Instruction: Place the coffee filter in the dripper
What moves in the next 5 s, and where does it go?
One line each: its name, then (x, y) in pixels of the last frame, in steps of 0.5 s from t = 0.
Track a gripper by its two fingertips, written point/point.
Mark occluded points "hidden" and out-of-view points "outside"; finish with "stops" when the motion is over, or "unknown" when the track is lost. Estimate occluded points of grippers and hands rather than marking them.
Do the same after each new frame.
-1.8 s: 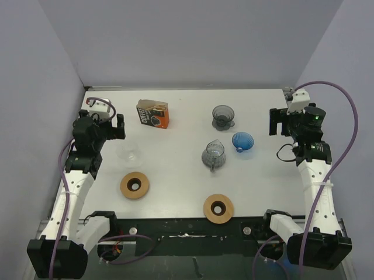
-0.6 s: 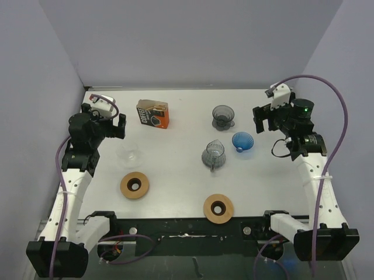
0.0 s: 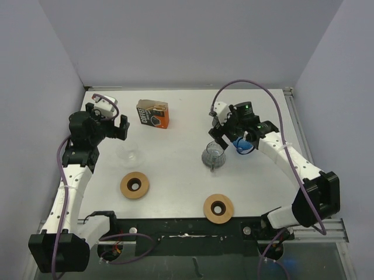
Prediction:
grey glass pitcher: (214, 156) (214, 156) (209, 161) (204, 166) stops
robot's left gripper: (107, 115)/(128, 122) (109, 115)/(129, 123) (110, 115)/(130, 123) (109, 118)/(129, 125) (121, 134)/(136, 147) (130, 162)/(137, 180) (130, 179)/(132, 197) (134, 186)/(134, 201) (138, 187)/(139, 200) (139, 189)/(141, 197) (145, 181)/(146, 187)
robot's right gripper: (217, 140)/(230, 125) (216, 151)/(224, 140) (215, 153)/(218, 148) (201, 159)/(203, 155) (202, 153)/(208, 141) (226, 143)/(235, 131) (242, 140)/(253, 130) stops

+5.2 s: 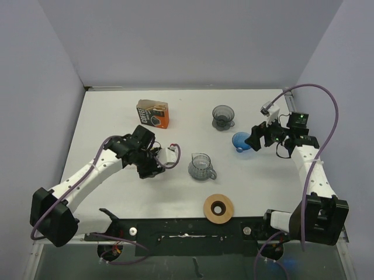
wooden ring holder: hidden (191, 150) (201, 155) (201, 159) stops
robot's left gripper: (153, 168)/(154, 175) (192, 159)/(190, 166) (201, 162)/(199, 169) (200, 165)/(198, 171) (199, 165)/(198, 171) (201, 164)/(198, 175) (201, 156)/(198, 171) (184, 134)/(186, 149) (139, 123)/(146, 132) (111, 142)/(119, 146) (118, 148)/(121, 149)

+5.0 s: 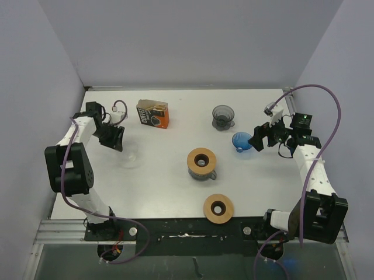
clear glass dripper: (129, 154) (129, 154) (137, 147) (153, 139) (180, 143) (200, 155) stops
robot's left gripper: (117, 148)/(121, 150) (121, 148)/(121, 148) (129, 141)/(129, 141) (144, 132)/(144, 132) (177, 133)/(177, 133) (196, 148)/(196, 148) (199, 149)/(199, 149) stops
robot's right gripper: (249, 140)/(264, 131) (249, 140)/(264, 131) (249, 141)/(264, 131) (249, 141)/(263, 131) (233, 139)/(243, 123) (226, 155)/(228, 136) (214, 165)/(213, 148) (208, 172)/(206, 158) (207, 170)/(206, 163) (205, 169)/(205, 166) (204, 169)/(204, 166)

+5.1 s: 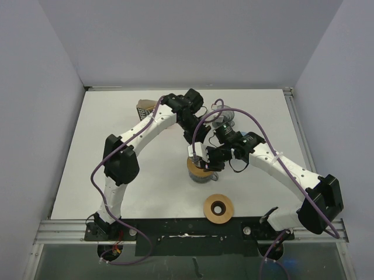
robot's left gripper: (201, 151)/(201, 151) (200, 152)/(200, 152) (200, 152)/(200, 152) (200, 152)/(200, 152) (200, 152)/(200, 152) (200, 152)/(200, 152) (200, 152)/(200, 153) (198, 153)/(199, 155) (196, 143)/(198, 147) (181, 124)/(185, 128) (150, 107)/(157, 111)
robot's right gripper: (204, 169)/(204, 166) (204, 169)/(203, 166) (203, 170)/(202, 167) (202, 170)/(202, 167) (202, 170)/(202, 168) (202, 170)/(202, 167) (204, 172)/(203, 166) (207, 172)/(206, 164) (206, 168)/(205, 157) (213, 153)/(214, 139) (234, 144)/(239, 132)

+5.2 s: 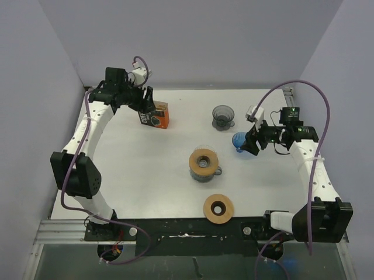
orange coffee filter box: (153, 114) (153, 114) (153, 114) (153, 114) (152, 113) (150, 113) (147, 120) (150, 128) (154, 132) stops
robot's left gripper: (146, 103)/(155, 107) (158, 102)/(165, 105) (158, 104)/(165, 107) (156, 106)/(163, 111) (155, 110)/(160, 114) (155, 113)/(156, 113) (155, 117)/(155, 117) (157, 124)/(157, 124) (155, 122)/(155, 122) (151, 125)/(151, 125) (149, 117)/(151, 118)
robot's right gripper: (241, 146)/(246, 135) (249, 147)/(256, 138) (249, 148)/(256, 139) stops

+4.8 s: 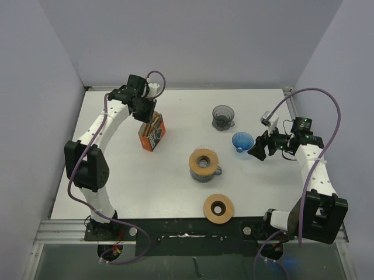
robot's left gripper: (150, 122)/(151, 122) (150, 118)/(153, 119) (150, 117)/(152, 118) (150, 120)/(151, 120) (151, 121)/(151, 121) (151, 121)/(151, 121) (149, 117)/(149, 117) (148, 119)/(148, 119) (147, 118)/(149, 120) (144, 116)/(149, 118) (147, 119)/(147, 119)

